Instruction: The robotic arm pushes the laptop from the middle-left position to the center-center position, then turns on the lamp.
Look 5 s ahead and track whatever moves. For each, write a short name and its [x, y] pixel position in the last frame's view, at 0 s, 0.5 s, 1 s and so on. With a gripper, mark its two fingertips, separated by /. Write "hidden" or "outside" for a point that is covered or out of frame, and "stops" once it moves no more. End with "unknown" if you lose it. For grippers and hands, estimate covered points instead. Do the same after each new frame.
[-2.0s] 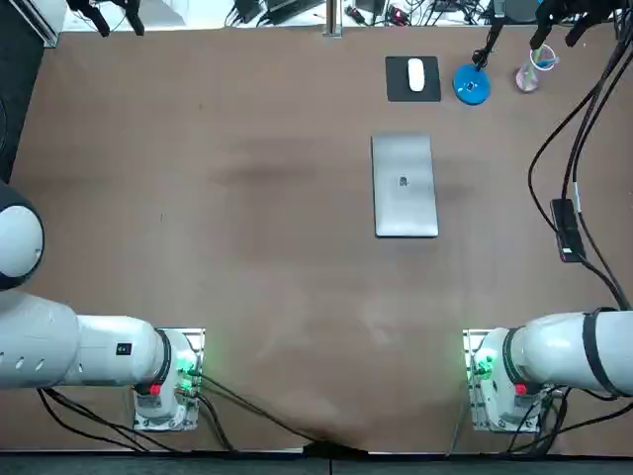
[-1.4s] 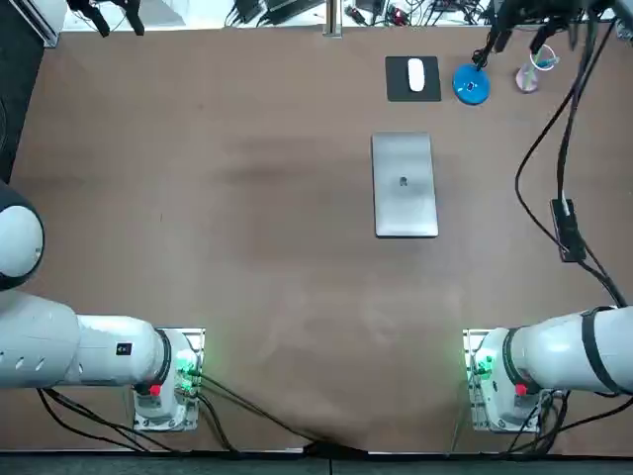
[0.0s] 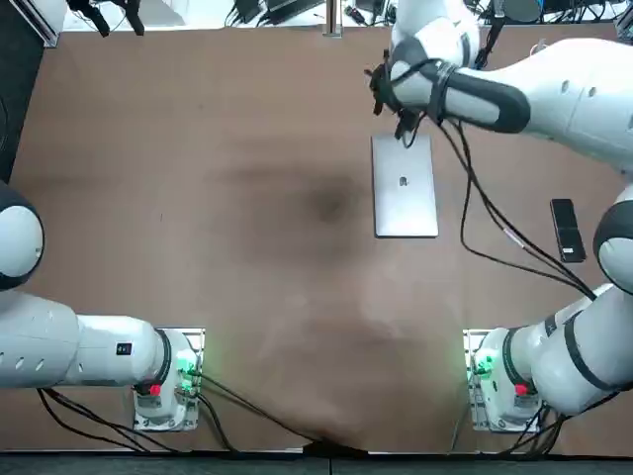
silver laptop: [405, 185] [405, 185] [405, 185] [405, 185] [405, 185] [405, 185] [405, 185] [408, 185] [415, 185] [423, 185] [429, 185]
right gripper: [377, 114]/[398, 139] [374, 131]/[388, 156] [373, 148]/[380, 170] [372, 164]/[372, 185] [369, 173]/[370, 194] [367, 181]/[368, 202] [371, 183]/[373, 204] [375, 183]/[376, 204] [382, 183]/[383, 204] [390, 182]/[391, 203] [396, 182]/[396, 203]

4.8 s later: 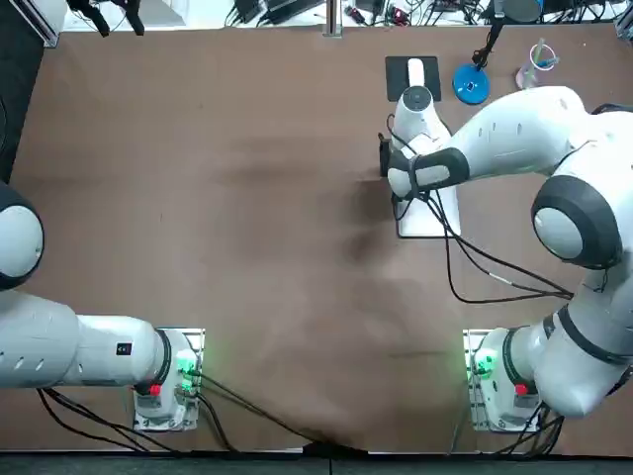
silver laptop: [427, 185] [431, 185] [434, 185] [439, 184] [446, 184] [453, 184] [460, 184] [465, 185] stops
right gripper: [394, 182]/[395, 203] [397, 182]/[398, 203] [401, 182]/[402, 203] [405, 181]/[407, 202] [411, 181]/[413, 202] [419, 181]/[421, 203] [426, 181]/[428, 203] [431, 182]/[433, 204] [433, 178]/[436, 200] [426, 130]/[437, 156] [418, 96]/[435, 115]

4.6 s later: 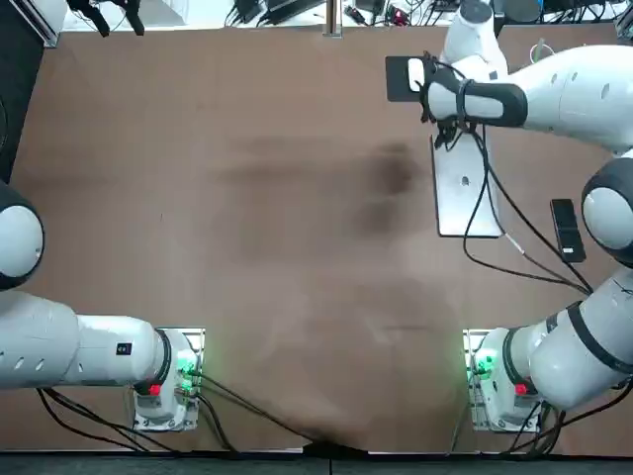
right gripper: [424, 122]/[437, 148] [421, 95]/[438, 113] [438, 89]/[453, 103] [454, 82]/[468, 93] [463, 77]/[475, 86] [466, 78]/[477, 86] [467, 81]/[478, 88] [467, 81]/[478, 88] [468, 82]/[479, 89] [467, 81]/[478, 88] [466, 74]/[478, 81]

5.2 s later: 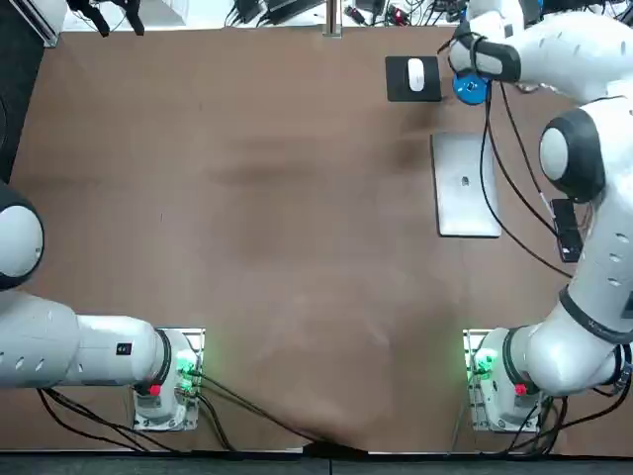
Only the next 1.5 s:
right gripper: [467, 69]/[480, 76] [468, 63]/[480, 69] [489, 48]/[511, 46] [511, 37]/[544, 35]

